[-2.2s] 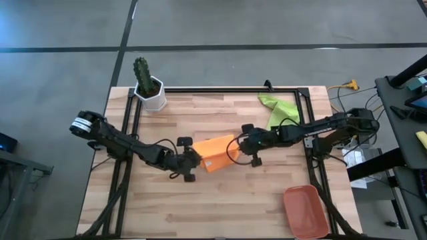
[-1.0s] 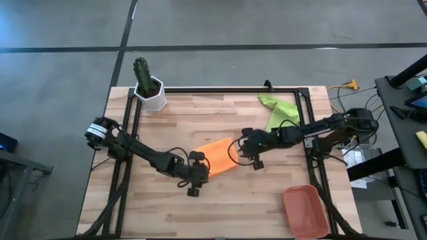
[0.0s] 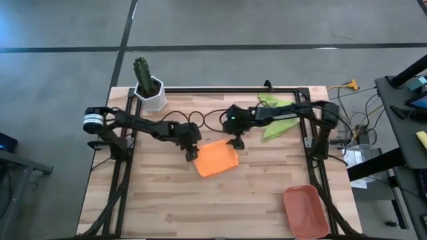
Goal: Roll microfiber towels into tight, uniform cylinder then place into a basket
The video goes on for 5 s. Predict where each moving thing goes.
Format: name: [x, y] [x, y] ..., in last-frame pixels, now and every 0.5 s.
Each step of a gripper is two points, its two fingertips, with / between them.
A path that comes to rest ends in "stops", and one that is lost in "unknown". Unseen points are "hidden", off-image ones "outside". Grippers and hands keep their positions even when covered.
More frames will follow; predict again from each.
orange microfiber towel: [216, 157] [215, 156] [213, 153] [214, 147] [217, 155] [226, 172] [225, 160] [228, 181] [228, 192] [226, 187] [223, 185]
robot's left gripper: [197, 143]/[199, 149] [195, 145]/[197, 151] [197, 147]/[197, 147] [195, 135]/[195, 135] [202, 160]/[202, 160] [212, 193]/[212, 193] [204, 147]/[204, 147] [209, 195]/[209, 195] [211, 207]/[211, 207] [212, 192]/[212, 192] [211, 191]/[211, 191]
robot's right gripper: [226, 143]/[225, 133] [227, 144]/[224, 134] [229, 143]/[229, 142] [227, 123]/[227, 123] [238, 152]/[238, 151] [247, 181]/[246, 181] [240, 137]/[240, 137] [249, 190]/[249, 190] [250, 205]/[250, 205] [250, 193]/[250, 193] [247, 183]/[247, 182]

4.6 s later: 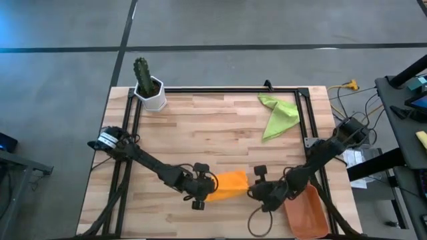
orange microfiber towel: [225, 185] [222, 185] [219, 184] [216, 185] [215, 189] [213, 194] [211, 197] stops
robot's left gripper: [211, 190]/[211, 190] [211, 194]/[211, 194] [210, 200]/[210, 200] [205, 196]/[205, 196] [203, 200]/[203, 200] [198, 208]/[198, 208] [196, 208]/[196, 208] [196, 208]/[196, 208] [198, 211]/[198, 211] stops
robot's right gripper: [249, 190]/[249, 190] [246, 182]/[246, 182] [238, 173]/[238, 173] [235, 172]/[235, 172] [232, 172]/[231, 171] [234, 175]/[230, 167] [243, 196]/[239, 191] [235, 195]/[231, 194] [231, 192]/[225, 191] [230, 193]/[225, 191] [228, 195]/[227, 195]

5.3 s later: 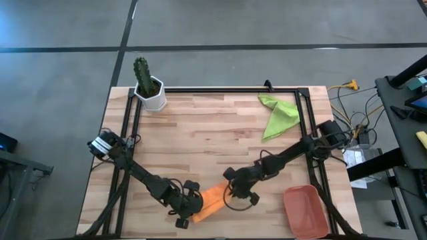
orange microfiber towel: [211, 201] [212, 201] [213, 198] [216, 192] [217, 190] [217, 190] [216, 190] [216, 189] [216, 188] [216, 187] [219, 186]
robot's left gripper: [197, 213]/[197, 213] [196, 212]/[195, 216] [195, 206]/[193, 214] [210, 206]/[207, 213] [210, 192]/[208, 198] [206, 192]/[204, 198] [203, 195]/[202, 202] [204, 195]/[203, 202] [205, 193]/[205, 200] [205, 197]/[205, 204] [204, 198]/[204, 205]
robot's right gripper: [230, 197]/[230, 197] [230, 194]/[230, 193] [229, 190]/[229, 190] [229, 186]/[229, 186] [230, 186]/[230, 186] [231, 186]/[231, 186] [231, 187]/[228, 179] [225, 190]/[220, 176] [217, 196]/[210, 184] [216, 193]/[210, 183] [215, 192]/[213, 189]

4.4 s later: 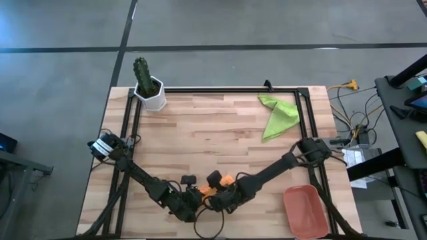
orange microfiber towel: [216, 187] [218, 186] [221, 184] [229, 182] [259, 179] [284, 195] [298, 206] [294, 200] [288, 197] [285, 197] [284, 199]
salmon plastic basket: [306, 211] [306, 211] [306, 211] [306, 211] [306, 211] [306, 211] [305, 211] [302, 205] [295, 200] [292, 200] [291, 201]
robot's left gripper: [204, 196]/[205, 203] [205, 198]/[205, 205] [197, 193]/[197, 200] [194, 165]/[195, 172] [204, 153]/[205, 160] [205, 155]/[206, 162] stops
robot's right gripper: [216, 193]/[210, 182] [215, 193]/[212, 188] [217, 191]/[217, 191] [241, 181]/[241, 180] [273, 186]/[273, 185] [302, 207]/[303, 206] [302, 219]/[303, 218] [296, 206]/[297, 206] [285, 200]/[288, 199] [275, 203]/[285, 196] [279, 214]/[290, 205]

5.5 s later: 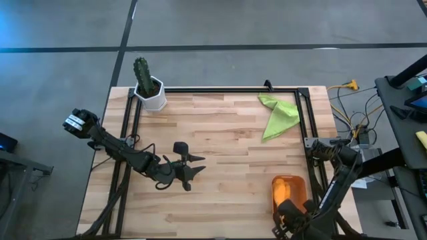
robot's right gripper: [289, 218]/[289, 217] [285, 221]/[285, 221] [283, 219]/[283, 219] [292, 217]/[292, 217] [286, 219]/[286, 219] [280, 210]/[280, 210] [282, 198]/[282, 198] [284, 191]/[284, 191] [281, 195]/[281, 195] [276, 204]/[276, 204] [287, 201]/[287, 201]

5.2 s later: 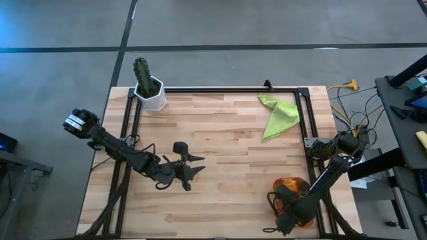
salmon plastic basket: [294, 203] [294, 203] [294, 202] [297, 200] [301, 198] stops
robot's left gripper: [204, 158]/[205, 165] [204, 158]/[205, 165] [204, 158]/[205, 165] [204, 158]/[205, 165] [204, 158]/[205, 165] [208, 148]/[209, 155] [216, 133]/[218, 140] [220, 135]/[222, 141] [222, 143]/[224, 150] [223, 144]/[225, 151] [226, 128]/[227, 135]
robot's right gripper: [291, 200]/[291, 200] [280, 194]/[280, 194] [281, 190]/[281, 190] [294, 183]/[294, 183] [282, 184]/[282, 184] [262, 155]/[262, 155] [261, 139]/[261, 139] [259, 136]/[259, 136] [256, 135]/[256, 135] [253, 126]/[253, 126] [256, 117]/[258, 112]

